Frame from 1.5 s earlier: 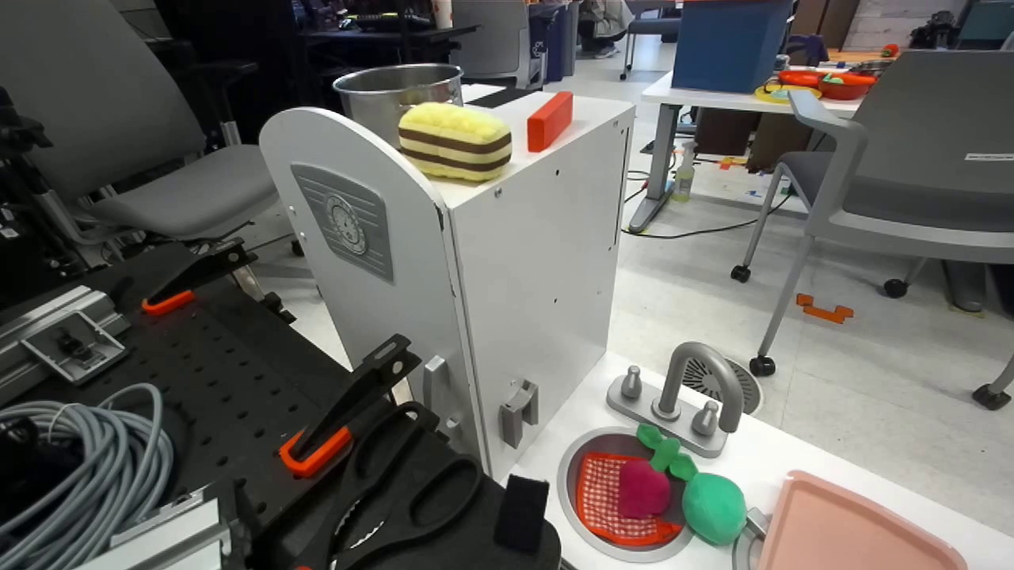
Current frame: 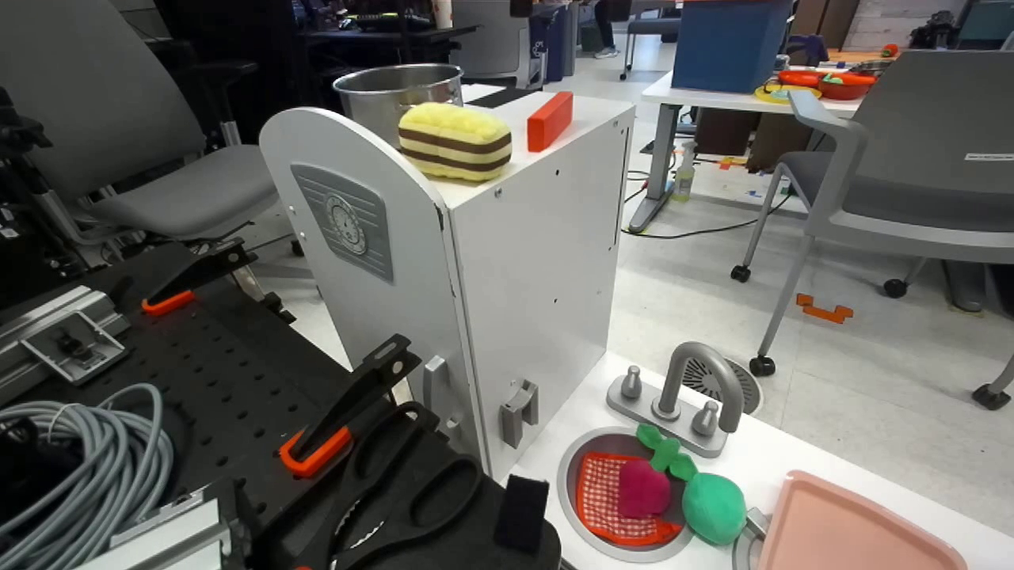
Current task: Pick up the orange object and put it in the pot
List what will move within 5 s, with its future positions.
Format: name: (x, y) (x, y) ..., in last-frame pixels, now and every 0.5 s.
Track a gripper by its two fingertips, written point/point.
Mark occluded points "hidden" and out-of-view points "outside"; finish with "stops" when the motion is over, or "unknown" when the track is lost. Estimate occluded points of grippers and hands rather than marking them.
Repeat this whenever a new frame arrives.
black robot gripper: (521, 16)/(619, 19) (520, 26)/(618, 28) (520, 36)/(616, 38) (527, 42)/(623, 44) (534, 76)/(624, 84) (532, 86)/(602, 92) (531, 95)/(580, 101) (529, 103)/(563, 108) (527, 102)/(566, 108) (525, 104)/(570, 111) (523, 109)/(575, 115)

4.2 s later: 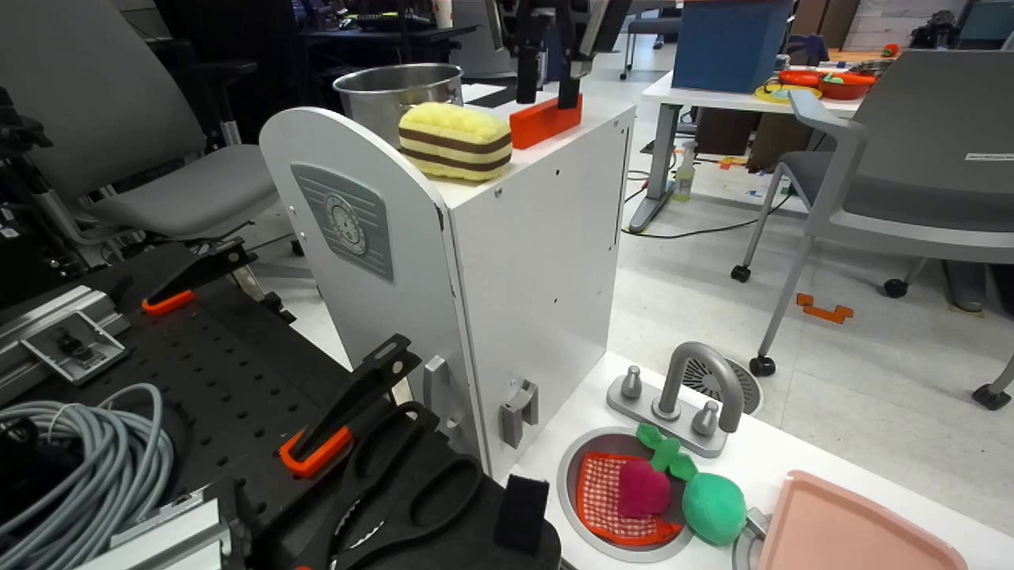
orange rectangular block: (547, 120) (545, 120) (543, 120) (542, 120) (541, 109) (540, 99) (518, 50) (489, 33) (446, 49) (422, 41) (414, 58)
black robot gripper: (526, 101)/(567, 108) (524, 106)/(572, 113) (522, 111)/(577, 117) (520, 115)/(581, 121) (529, 105)/(569, 110) (538, 94)/(557, 99) (516, 45)/(534, 50) (487, 26)/(506, 31) (444, 43)/(463, 48) (420, 36)/(439, 41) (403, 42)/(431, 46)

